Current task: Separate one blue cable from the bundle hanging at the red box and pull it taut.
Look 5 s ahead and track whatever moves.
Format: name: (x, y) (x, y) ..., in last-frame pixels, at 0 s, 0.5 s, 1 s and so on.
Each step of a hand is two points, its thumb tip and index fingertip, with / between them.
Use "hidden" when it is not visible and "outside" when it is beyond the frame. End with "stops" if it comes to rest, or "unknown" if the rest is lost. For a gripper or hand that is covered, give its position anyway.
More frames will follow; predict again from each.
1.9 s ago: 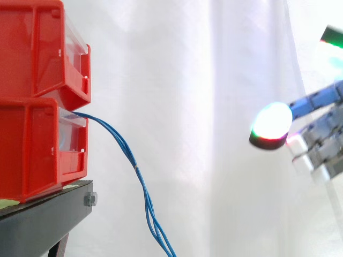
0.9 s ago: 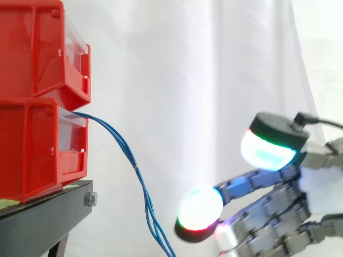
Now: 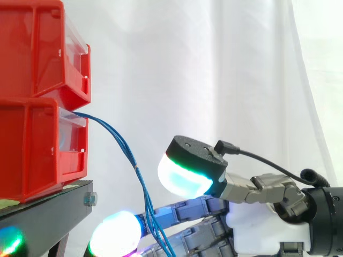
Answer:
blue cable: (145, 192) (150, 191) (155, 190) (164, 186) (173, 181) (179, 176) (186, 170) (191, 169) (196, 167) (202, 157) (206, 144)
blue cable: (147, 194) (152, 193) (158, 192) (167, 187) (175, 182) (181, 176) (187, 171) (193, 169) (197, 168) (202, 157) (206, 145)
blue cable with yellow tape: (146, 195) (151, 195) (157, 194) (165, 190) (175, 185) (181, 181) (188, 176) (193, 174) (197, 171) (202, 162) (207, 148)
five-fingered robot hand: (173, 179)/(109, 239) (175, 137)/(107, 196) (174, 142)/(122, 190) (172, 151)/(134, 184) (169, 161)/(146, 178) (172, 153)/(151, 173) (174, 146)/(156, 167) (182, 150)/(165, 169) (186, 139)/(168, 168) (191, 141)/(171, 157) (195, 129)/(179, 146)

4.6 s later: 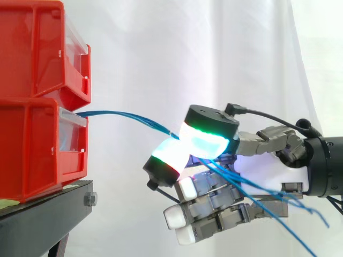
blue cable: (203, 154) (207, 141) (210, 130) (211, 128) (211, 127) (211, 123) stops
blue cable: (203, 155) (207, 142) (210, 131) (210, 128) (210, 127) (210, 124) (210, 120) (210, 118) (209, 120) (204, 126) (192, 140)
blue cable with yellow tape: (203, 160) (208, 145) (212, 133) (212, 129) (212, 126) (212, 125) (211, 138) (205, 147) (194, 150) (185, 153) (170, 157)
five-fingered robot hand: (192, 142)/(172, 154) (195, 125)/(181, 144) (198, 111)/(189, 136) (197, 107)/(191, 134) (198, 105)/(192, 133) (202, 105)/(194, 131) (211, 112)/(196, 127) (208, 110)/(197, 127) (198, 101)/(196, 129) (202, 104)/(195, 130) (208, 111)/(195, 129)

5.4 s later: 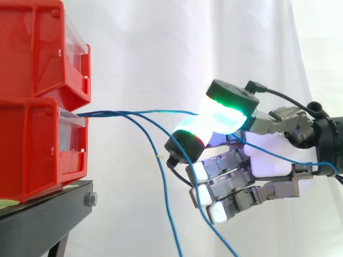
blue cable: (211, 120) (208, 122) (206, 122) (205, 122) (204, 122) (204, 123) (204, 125) (204, 127) (203, 128) (203, 129) (203, 130)
blue cable: (182, 151) (180, 151) (176, 152) (174, 153) (172, 154) (172, 154) (171, 154) (170, 155) (168, 156) stops
blue cable with yellow tape: (159, 161) (155, 163) (150, 164) (147, 165) (145, 165) (144, 165) (143, 165) (142, 166) (141, 167) stops
five-fingered robot hand: (213, 116)/(195, 128) (201, 109)/(193, 130) (195, 104)/(192, 132) (196, 104)/(191, 132) (196, 105)/(190, 132) (195, 105)/(189, 133) (195, 107)/(188, 134) (196, 108)/(188, 136) (196, 110)/(187, 137) (195, 111)/(187, 138) (194, 113)/(186, 140)

